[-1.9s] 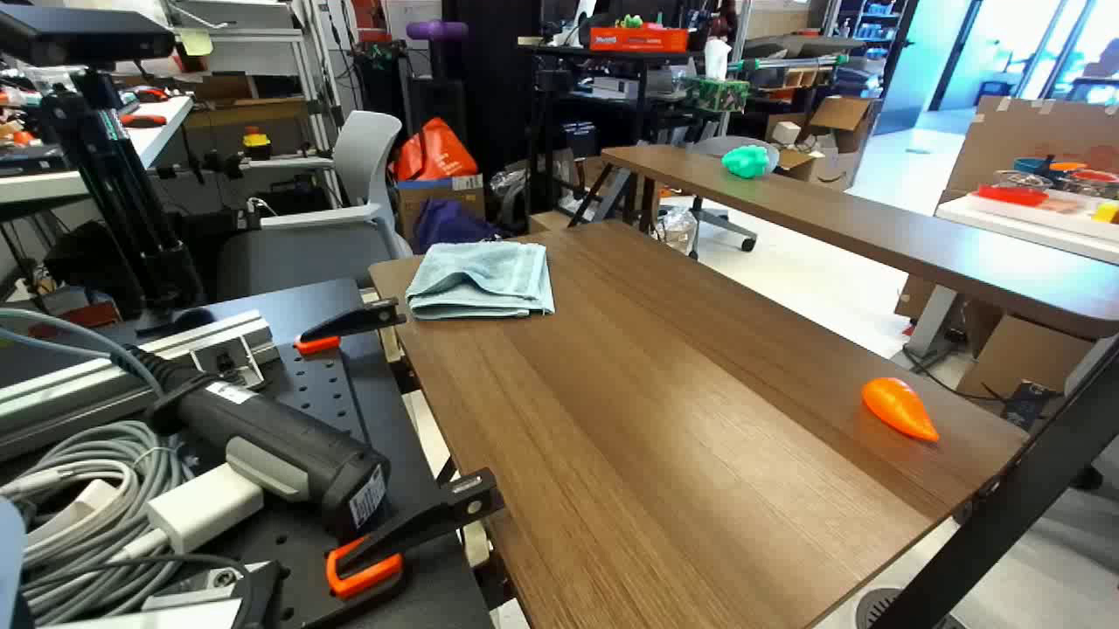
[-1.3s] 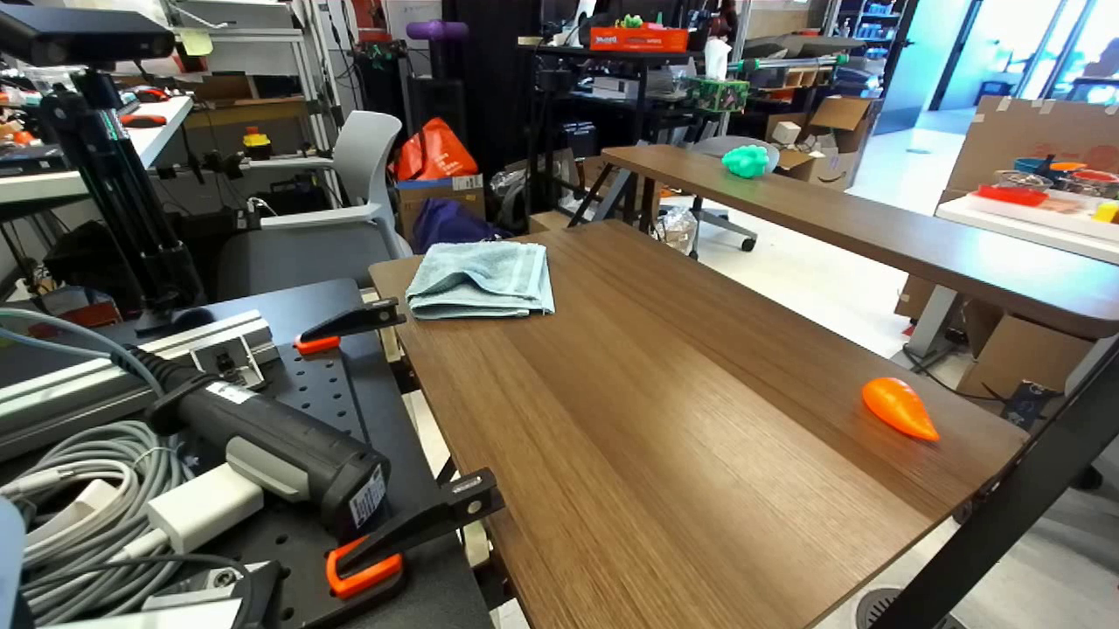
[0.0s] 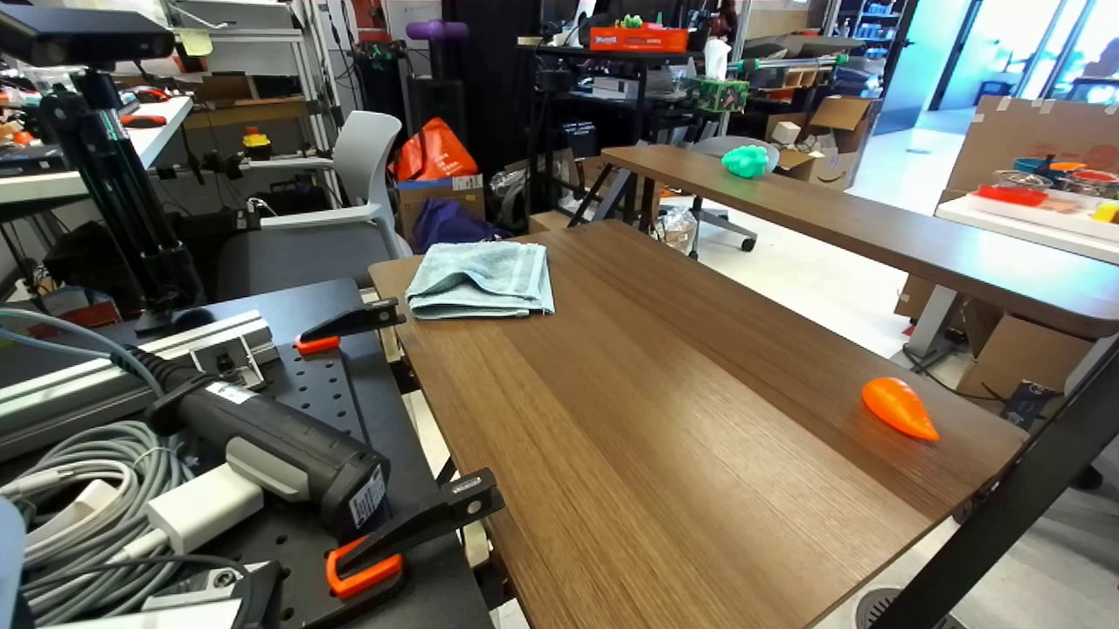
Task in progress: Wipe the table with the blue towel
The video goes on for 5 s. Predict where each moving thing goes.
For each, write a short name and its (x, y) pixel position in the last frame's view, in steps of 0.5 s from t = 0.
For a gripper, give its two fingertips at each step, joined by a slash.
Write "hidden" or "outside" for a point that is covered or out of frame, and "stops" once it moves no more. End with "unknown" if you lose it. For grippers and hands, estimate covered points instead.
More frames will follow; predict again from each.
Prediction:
gripper: outside (445, 75)/(436, 62) (464, 206)/(460, 186) (469, 221)/(465, 200) (461, 236)/(455, 218) (471, 275)/(464, 258) (484, 293)/(476, 270) (470, 268)/(462, 249) (459, 242)/(451, 227) (460, 292)/(453, 273) (461, 304)/(454, 285)

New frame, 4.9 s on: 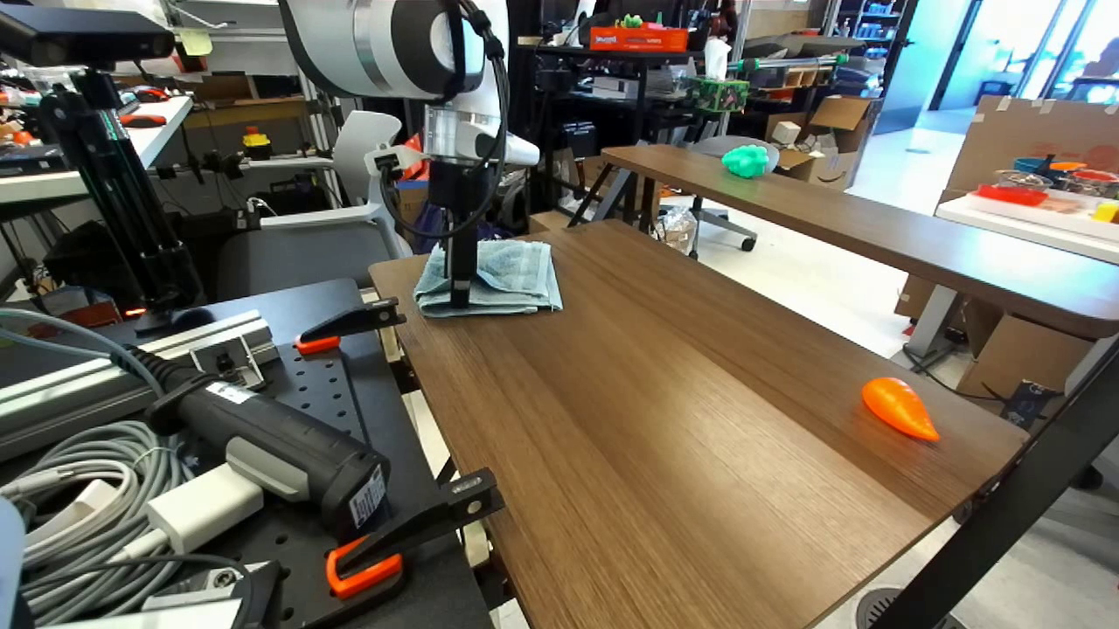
blue towel: (490, 278) (498, 278) (544, 283) (595, 292) (611, 297) (612, 296) (612, 293) (626, 296) (672, 310) (713, 324) (702, 325)
gripper: (461, 304)/(454, 285) (461, 310)/(456, 290) (505, 318)/(506, 293) (553, 337)/(561, 307) (574, 298)/(583, 270) (591, 292)/(601, 266) (582, 318)/(592, 291) (583, 317)/(594, 290) (646, 335)/(670, 311) (662, 339)/(691, 319) (644, 337)/(665, 317)

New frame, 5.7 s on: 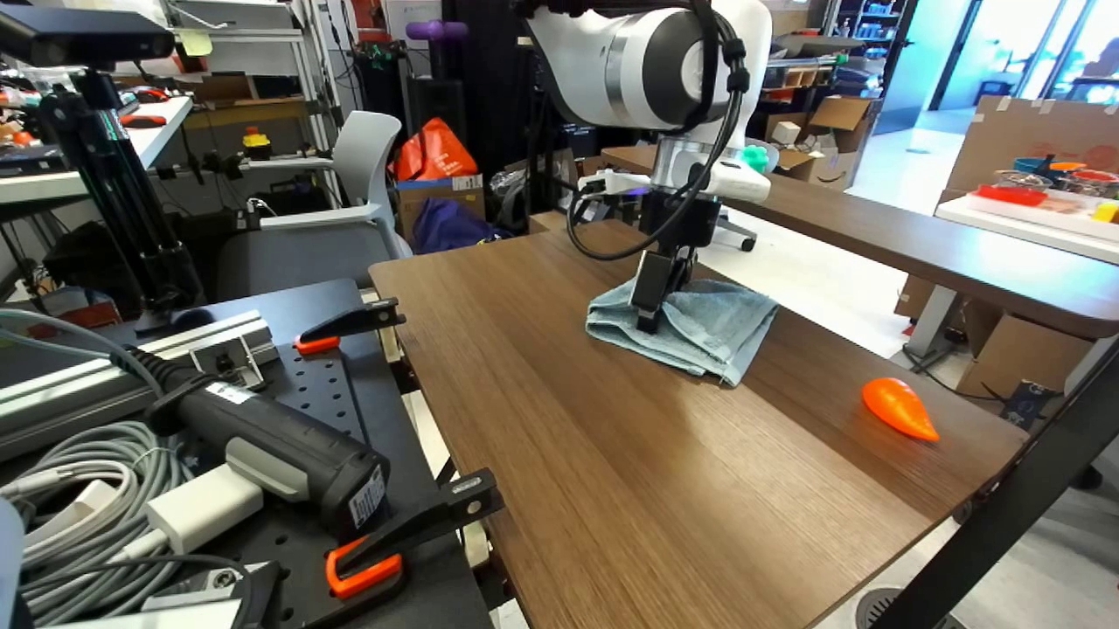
blue towel: (685, 327) (705, 368) (716, 400) (735, 424) (723, 439) (660, 429) (631, 411) (587, 381) (572, 345) (613, 319) (646, 309)
gripper: (645, 340)/(663, 322) (666, 375)/(678, 359) (682, 419)/(683, 389) (713, 458)/(692, 412) (727, 486)/(673, 431) (677, 477)/(612, 430) (659, 464)/(596, 421) (611, 427)/(545, 394) (578, 372)/(519, 348) (627, 357)/(580, 325) (671, 347)/(624, 314)

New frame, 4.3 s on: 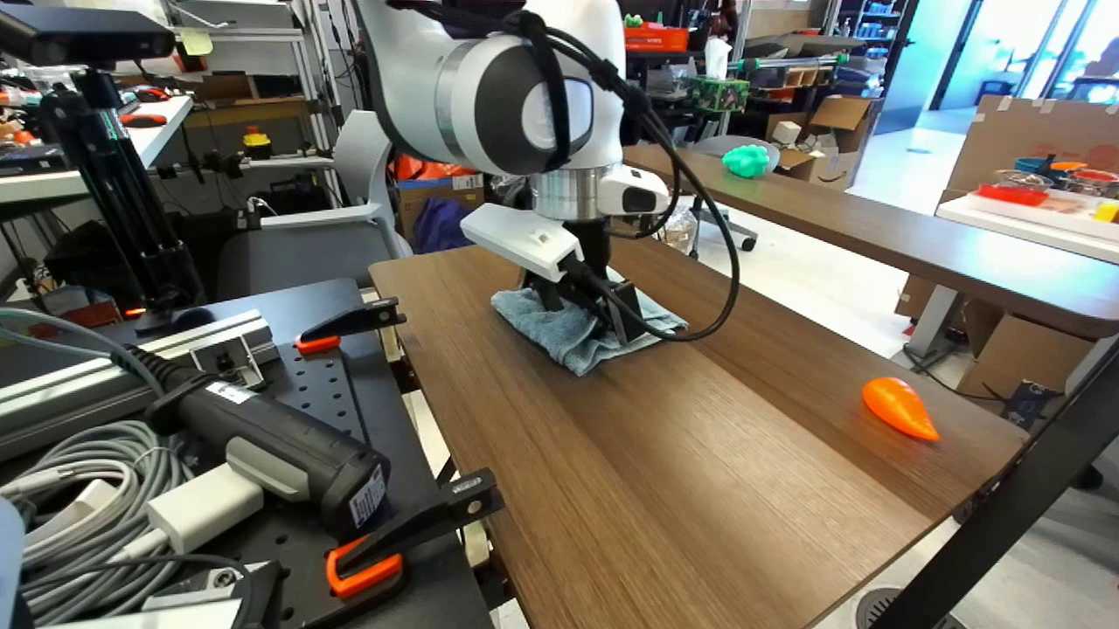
blue towel: (586, 320) (660, 317) (617, 295) (583, 295) (607, 308) (557, 295) (564, 288) (571, 280) (574, 263) (569, 255) (529, 281)
gripper: (602, 359)/(552, 330) (674, 347)/(628, 314) (629, 332)/(584, 305) (596, 325)/(550, 303) (622, 345)/(575, 319) (575, 321)/(523, 309) (539, 305)/(483, 303) (614, 306)/(562, 293) (630, 287)/(588, 264) (587, 280)/(541, 263) (540, 311)/(480, 302)

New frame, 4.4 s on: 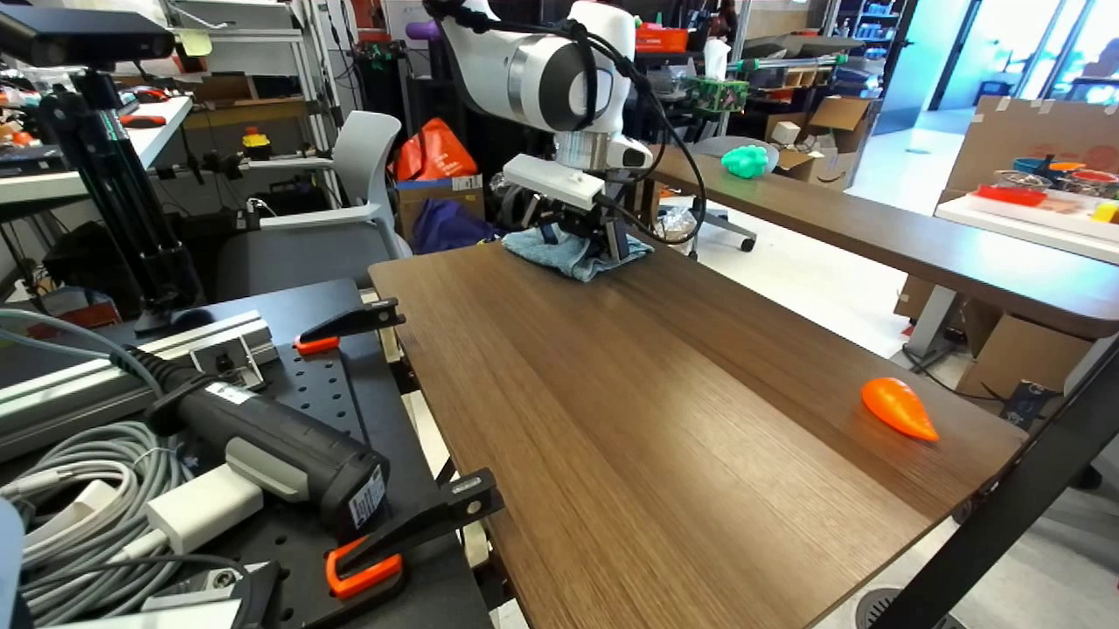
blue towel: (577, 250) (537, 275) (497, 301) (478, 324) (510, 360) (589, 422) (592, 414) (626, 418) (714, 470) (748, 474) (692, 385)
gripper: (594, 277)/(550, 258) (552, 304)/(496, 293) (482, 325)/(414, 325) (515, 342)/(443, 350) (550, 370)/(476, 373) (632, 442)/(542, 434) (636, 441)/(546, 432) (633, 431)/(559, 408) (727, 518)/(651, 460) (775, 578)/(692, 497) (709, 446)/(645, 402)

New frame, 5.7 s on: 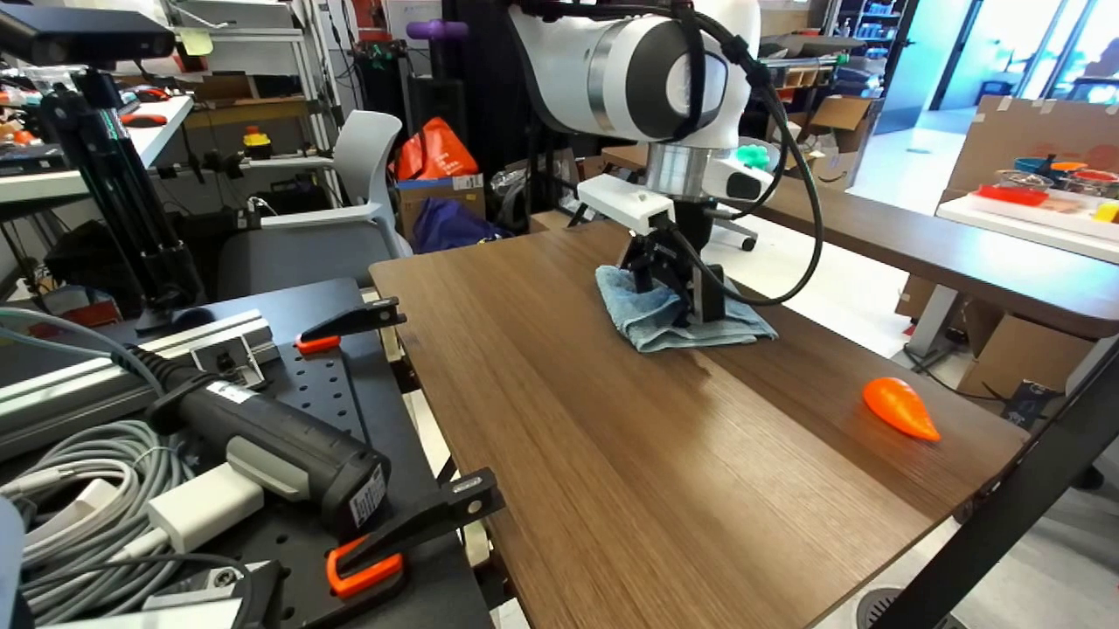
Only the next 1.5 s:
blue towel: (678, 309) (677, 303) (619, 302) (603, 346)
gripper: (681, 344)/(641, 314) (681, 342)/(642, 311) (628, 327)/(580, 309) (622, 374)/(561, 356)

